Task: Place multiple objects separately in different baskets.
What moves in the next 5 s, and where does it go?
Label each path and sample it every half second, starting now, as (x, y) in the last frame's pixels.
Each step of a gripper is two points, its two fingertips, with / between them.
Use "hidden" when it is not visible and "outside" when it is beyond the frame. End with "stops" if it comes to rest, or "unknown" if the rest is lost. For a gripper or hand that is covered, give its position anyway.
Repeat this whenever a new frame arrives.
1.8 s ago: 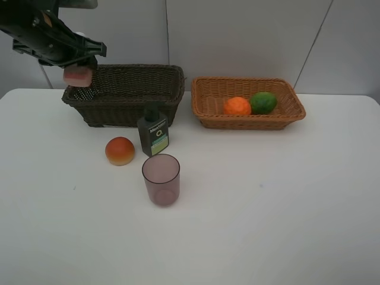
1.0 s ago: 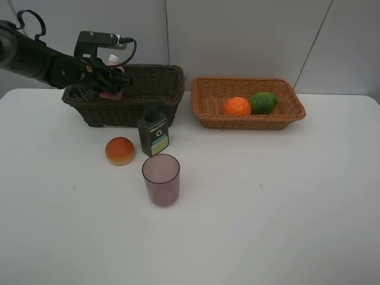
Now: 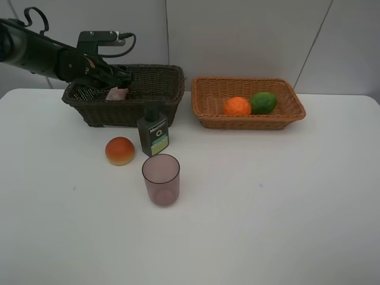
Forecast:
black pump bottle with green label: (153, 132) (153, 132) (153, 132) (153, 132) (153, 132) (153, 132) (153, 131) (153, 131) (152, 127) (151, 118) (150, 65)
black robot gripper: (99, 85)/(125, 87) (86, 74)/(119, 74) (96, 82)/(131, 88) (112, 92)/(146, 101) (127, 99)/(158, 110) (136, 106)/(164, 117) (139, 113)/(163, 122) (143, 120)/(162, 127) (143, 120)/(161, 126) (142, 109)/(161, 117) (138, 52)/(159, 57)

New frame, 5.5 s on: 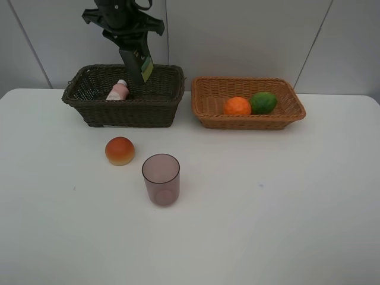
black pump bottle with green label: (136, 59) (142, 79) (145, 89) (146, 90) (146, 90) hidden hidden hidden hidden hidden (146, 90)
black robot gripper: (125, 49)/(144, 53) (131, 73)/(150, 75) (131, 80)/(154, 83) (127, 73)/(158, 78) (132, 56)/(166, 65) (131, 107)/(167, 122) (128, 138)/(161, 154) (131, 139)/(165, 156) (130, 134)/(165, 152) (130, 146)/(164, 165) (130, 161)/(163, 180)

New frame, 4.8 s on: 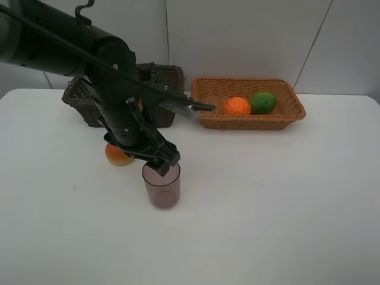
translucent purple cup: (161, 181) (161, 181) (160, 178) (160, 177) (160, 177) (157, 175) (157, 151) (145, 125) (126, 104) (110, 74) (104, 62)
black robot gripper: (129, 158)/(163, 176) (132, 165)/(163, 185) (141, 169)/(157, 180) (146, 172)/(153, 176) (146, 172)/(153, 176) (143, 170)/(151, 175) (142, 142)/(150, 146) (129, 115)/(136, 117) (109, 96)/(117, 97) (93, 69)/(101, 69) (88, 61)/(95, 60)

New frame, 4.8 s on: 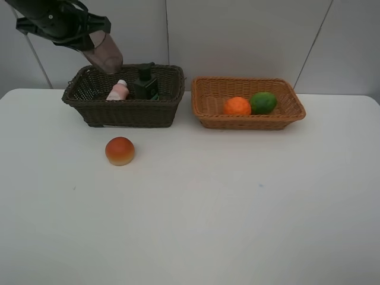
translucent purple cup: (101, 51) (109, 79) (115, 87) (121, 92) stops
black robot gripper: (85, 49)/(92, 48) (92, 78)/(99, 78) (90, 84)/(108, 85) (81, 84)/(114, 87) (70, 75)/(108, 77) (64, 83)/(105, 84) (59, 111)/(102, 117) (62, 134)/(99, 141) (69, 155)/(97, 161) (74, 159)/(100, 166) (92, 153)/(120, 165)

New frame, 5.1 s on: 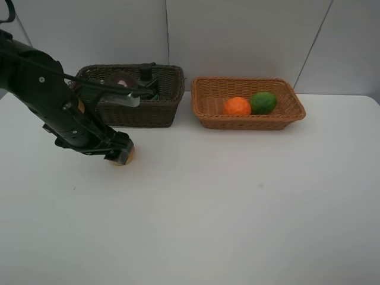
red-orange peach: (120, 151) (120, 151) (120, 151) (120, 151) (120, 151) (119, 151) (119, 151) (119, 151) (118, 144) (126, 129) (161, 108)
black robot gripper: (95, 153)/(123, 164) (100, 140)/(136, 147) (99, 141)/(134, 147) (100, 145)/(135, 151) (102, 151)/(135, 157) (104, 153)/(134, 159) (105, 152)/(133, 159) (105, 152)/(133, 159) (104, 145)/(133, 152) (111, 129)/(141, 136) (147, 106)/(177, 114)

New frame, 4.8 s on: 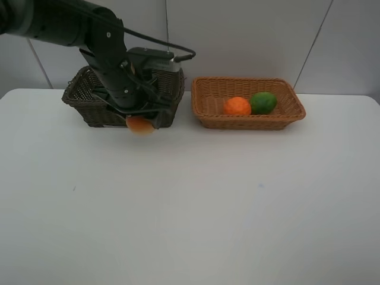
red-orange peach: (141, 121) (192, 87) (216, 83) (215, 94) (212, 103) (218, 101) stops
black robot gripper: (126, 120)/(157, 129) (178, 86)/(207, 93) (204, 81)/(229, 89) (204, 90)/(228, 98) (198, 88)/(227, 98) (180, 83)/(210, 93) (101, 71)/(140, 79) (8, 74)/(59, 80) outside outside outside

